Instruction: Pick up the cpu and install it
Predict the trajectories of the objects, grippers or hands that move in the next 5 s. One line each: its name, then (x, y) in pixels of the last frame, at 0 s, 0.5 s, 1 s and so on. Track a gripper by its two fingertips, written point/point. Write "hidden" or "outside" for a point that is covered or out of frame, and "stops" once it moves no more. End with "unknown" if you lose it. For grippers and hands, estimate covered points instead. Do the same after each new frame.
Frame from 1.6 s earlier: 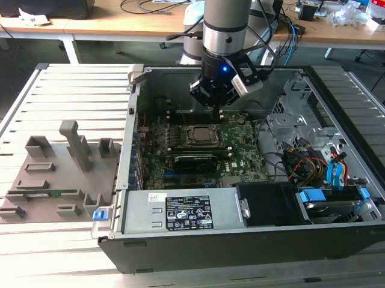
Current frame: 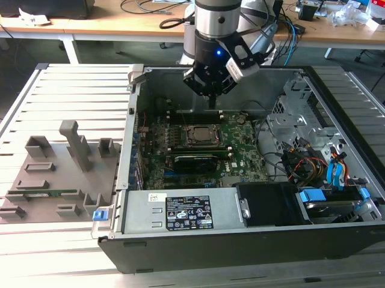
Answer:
gripper: (211, 113)/(210, 113) (210, 113)/(210, 113) (208, 115)/(208, 115) (206, 114)/(206, 114) (206, 114)/(206, 114) (206, 114)/(206, 114) (203, 114)/(203, 114) (201, 115)/(201, 115) (200, 116)/(199, 116) (198, 117)/(198, 117) (197, 117)/(196, 117)

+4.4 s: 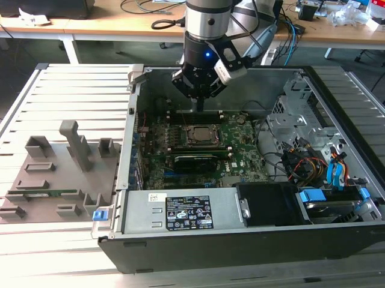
metal CPU socket lever: (184, 119) (184, 119) (184, 119) (184, 119) (188, 118) (199, 119) stops
gripper: (199, 116)/(198, 117) (197, 117)/(197, 117) (186, 118)/(186, 118) (176, 120)/(175, 120) (181, 116)/(180, 116) (187, 116)/(187, 116) (191, 117)/(191, 117) (195, 119)/(195, 119) (196, 121)/(195, 121) stops

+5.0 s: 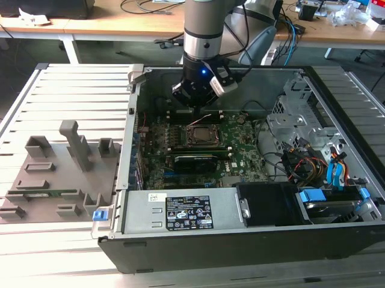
gripper: (195, 123)/(195, 123) (195, 125)/(195, 125) (198, 128)/(197, 128) (202, 129)/(202, 129) (206, 131)/(206, 131) (207, 130)/(207, 130) (208, 128)/(207, 128) (208, 130)/(208, 130) (208, 131)/(208, 131) (208, 133)/(208, 133) (209, 135)/(208, 135)

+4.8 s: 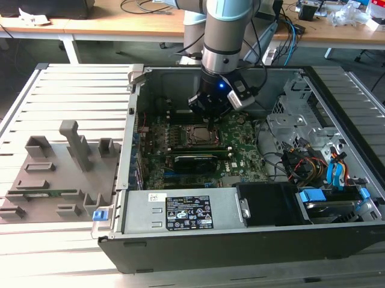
gripper: (208, 134)/(208, 134) (209, 136)/(209, 136) (209, 137)/(209, 137) (209, 136)/(209, 136) (210, 133)/(210, 133) (210, 131)/(210, 131) (211, 128)/(211, 128) (212, 126)/(211, 126) stops

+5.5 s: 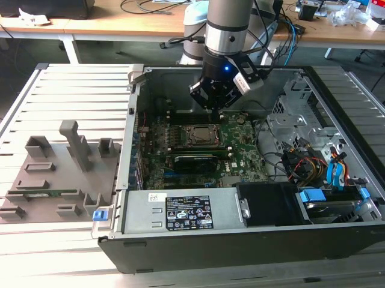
gripper: (212, 126)/(212, 126) (212, 126)/(212, 126) (212, 127)/(212, 127) (212, 128)/(212, 128) (212, 130)/(212, 130) (213, 132)/(213, 132) (214, 137)/(213, 137) (214, 139)/(213, 139) (213, 145)/(213, 145) (211, 147)/(211, 147) (202, 145)/(201, 145)

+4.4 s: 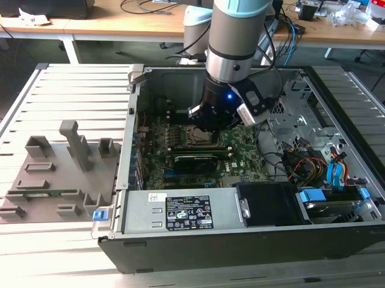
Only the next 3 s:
metal CPU socket lever: (215, 137) (212, 138) (209, 139) (205, 141) (203, 142) stops
gripper: (212, 147)/(212, 147) (203, 146)/(203, 146) (198, 145)/(198, 145) (193, 147)/(193, 147) (189, 148)/(189, 148) (186, 150)/(186, 150) (184, 152)/(184, 152)

